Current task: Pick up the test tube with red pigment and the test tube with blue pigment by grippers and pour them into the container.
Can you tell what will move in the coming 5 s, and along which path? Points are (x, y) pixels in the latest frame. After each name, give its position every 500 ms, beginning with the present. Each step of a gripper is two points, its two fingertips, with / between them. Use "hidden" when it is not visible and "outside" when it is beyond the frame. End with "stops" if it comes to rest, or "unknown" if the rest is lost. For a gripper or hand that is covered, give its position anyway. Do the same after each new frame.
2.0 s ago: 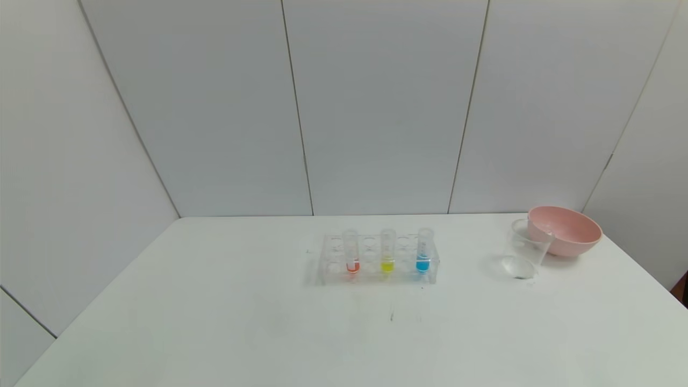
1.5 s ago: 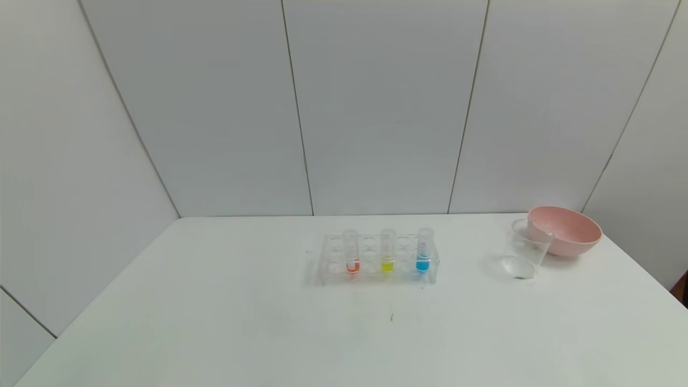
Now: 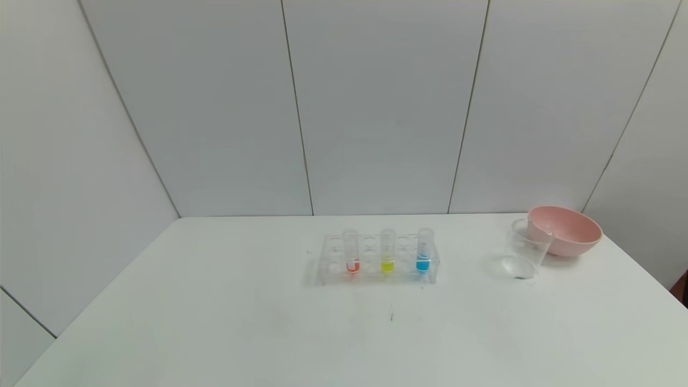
robot's right gripper: outside/(615, 194) (582, 227)/(649, 229) (456, 263)/(520, 258) (379, 280)/(442, 267) (338, 288)/(397, 273) (325, 263)/(377, 250) (322, 251)/(368, 239) (329, 245)/(367, 235) (342, 243)/(354, 240) (339, 239)/(351, 236) (339, 211)/(352, 208)

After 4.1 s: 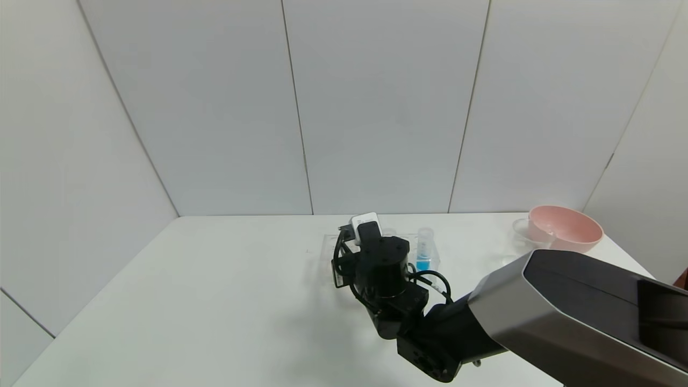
test tube with red pigment: hidden hidden hidden hidden hidden hidden (562, 236) (595, 214) (594, 204) (580, 203) (573, 207)
robot's right gripper: (341, 243)/(353, 240) (339, 236)/(351, 233) (339, 208)/(353, 205) (342, 208)/(356, 204) (382, 254)/(395, 247) (486, 246)/(495, 239) (574, 224)/(582, 218) (607, 198)/(615, 194) (594, 197)/(601, 192) (576, 199)/(582, 191) (563, 200)/(567, 192)

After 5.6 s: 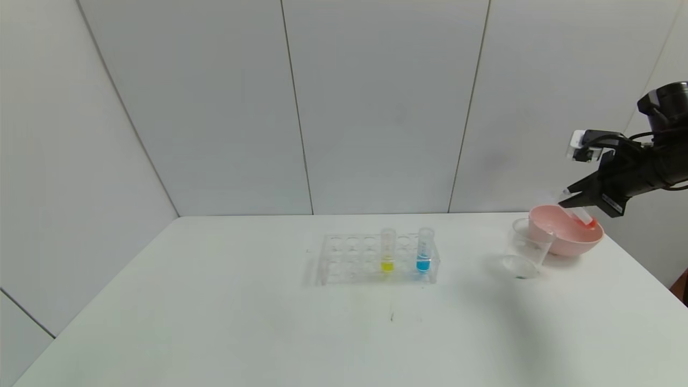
test tube with red pigment: (577, 210) (582, 215) (583, 220) (579, 220) (576, 216) (573, 213) (581, 207) (587, 204) (596, 201) (597, 199) (586, 194)
robot's right gripper: (563, 203)/(566, 193) (563, 206)/(566, 197) (576, 215)/(577, 205) (562, 218)/(563, 208) (561, 214)/(561, 202) (560, 215)/(559, 204) (563, 211)/(562, 199) (566, 209)/(565, 198) (575, 208)/(572, 196) (575, 206)/(572, 194) (567, 200)/(565, 187)

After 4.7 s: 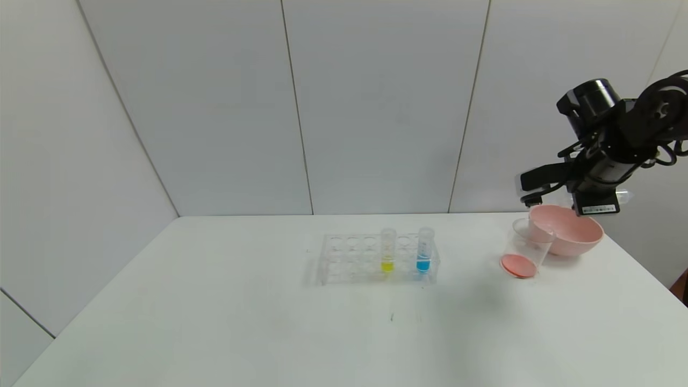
test tube with red pigment: (597, 198) (576, 192) (538, 182) (519, 152) (539, 162) (545, 180) (565, 177) (584, 189) (568, 209) (560, 225) hidden
robot's right gripper: (576, 205)/(573, 192) (555, 194)/(555, 182) (526, 181)/(530, 172) (518, 129)/(525, 127) (549, 138)/(560, 138) (551, 162)/(562, 163) (568, 163)/(579, 163) (591, 176)/(602, 177) (577, 190)/(594, 190) (567, 187)/(598, 188) (561, 186)/(602, 187)

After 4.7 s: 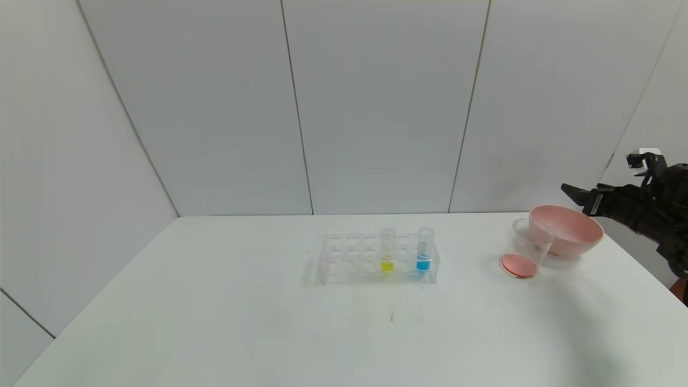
robot's right gripper: (564, 186)/(598, 186) (553, 192)/(598, 193) (509, 220)/(562, 222) (457, 233)/(512, 234) (426, 261)/(478, 257) (412, 256)/(461, 253) (406, 243)/(451, 240) (406, 235)/(450, 233) (416, 235)/(439, 234) (421, 235)/(433, 234) (422, 222)/(435, 220)

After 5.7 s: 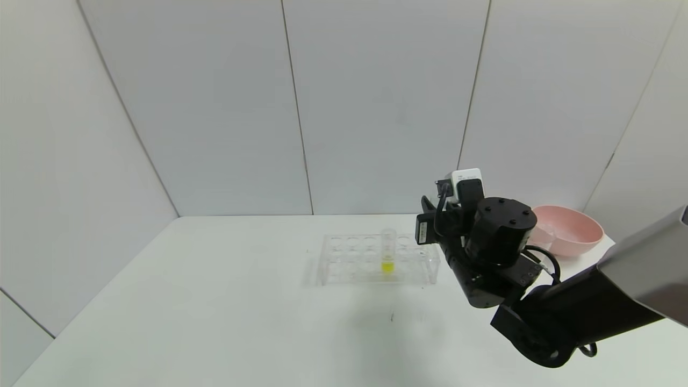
test tube with blue pigment: hidden hidden (488, 236) (562, 234) (602, 224) (596, 216) (588, 216) (585, 218) (590, 219) (596, 219) (601, 218)
robot's right gripper: (426, 199)/(440, 197) (426, 207)/(440, 205) (474, 224)/(484, 219) (559, 219)/(566, 215) (591, 209)/(598, 204) (579, 204)/(584, 197) (571, 203)/(574, 195) (560, 218)/(563, 208) (569, 220)/(571, 209) (576, 224)/(576, 212) (577, 224)/(577, 212)

